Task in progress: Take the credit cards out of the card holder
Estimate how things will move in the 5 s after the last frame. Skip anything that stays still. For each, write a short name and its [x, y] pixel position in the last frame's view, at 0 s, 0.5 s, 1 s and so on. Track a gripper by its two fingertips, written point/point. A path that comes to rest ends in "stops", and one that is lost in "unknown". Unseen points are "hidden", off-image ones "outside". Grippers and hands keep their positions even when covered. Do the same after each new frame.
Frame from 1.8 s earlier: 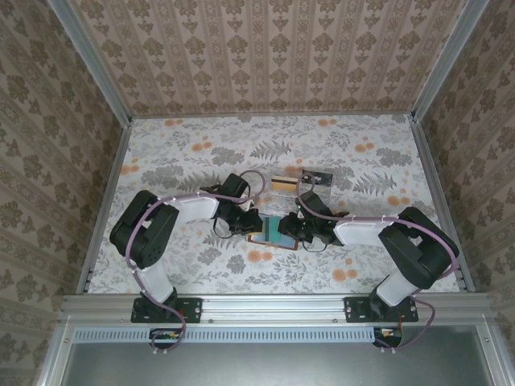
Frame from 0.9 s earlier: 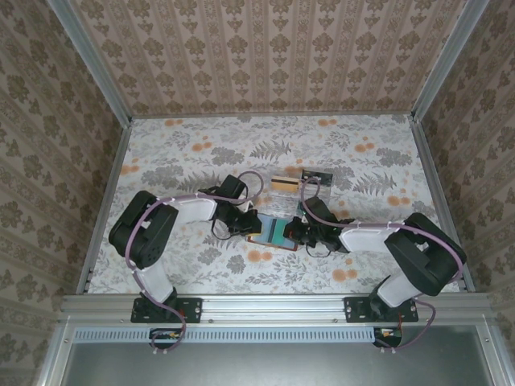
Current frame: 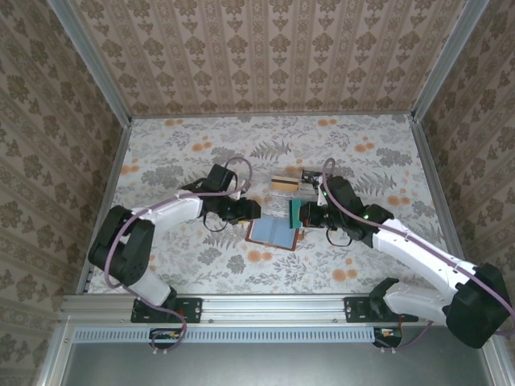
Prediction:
teal credit card: [297, 214] [297, 200] [307, 205] hidden hidden hidden hidden hidden hidden hidden [311, 205]
robot's left gripper: [251, 219]/[260, 217] [234, 202]/[253, 195] [225, 203]/[244, 194] [223, 202]/[242, 193] [222, 205]/[241, 196] stops
robot's right gripper: [300, 214]/[300, 214] [301, 200]/[301, 200] [307, 205]/[308, 205] [311, 205]/[311, 205] [313, 207]/[313, 207] [313, 206]/[313, 206] [312, 209]/[312, 209] [312, 207]/[313, 202] [314, 201]/[315, 197] [311, 201]/[314, 195] [308, 210]/[312, 200]

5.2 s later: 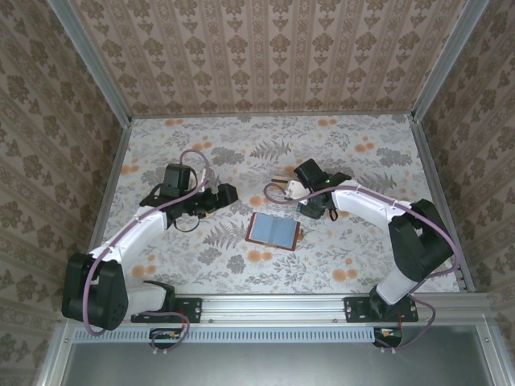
robot's left gripper: [219, 206]/[238, 197] [219, 206]/[238, 197] [221, 207]/[238, 198] [238, 219]/[248, 214] [255, 230]/[261, 229] [263, 235]/[269, 234] [261, 234]/[267, 233] [252, 231]/[259, 229] [259, 234]/[266, 233] [245, 222]/[259, 218] [193, 195]/[219, 188]
robot's right gripper: [309, 210]/[314, 200] [312, 203]/[316, 194] [310, 197]/[316, 188] [294, 213]/[301, 208] [294, 228]/[301, 224] [294, 225]/[301, 221] [294, 225]/[302, 221] [288, 234]/[294, 231] [283, 238]/[288, 236] [285, 236]/[292, 233] [301, 208]/[328, 203]

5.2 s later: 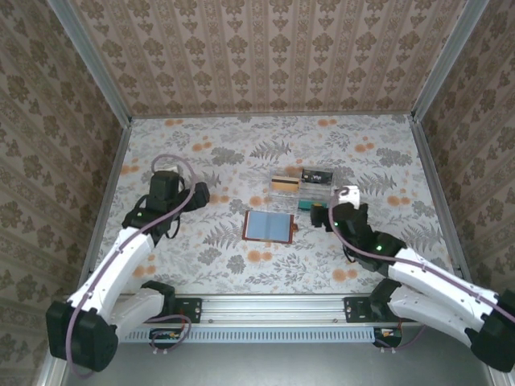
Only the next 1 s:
robot's left gripper: [173, 196]/[201, 189] [138, 204]/[168, 198] [148, 189]/[176, 185]
robot's right gripper: [318, 204]/[349, 203] [362, 189]/[392, 199] [362, 182]/[390, 189]

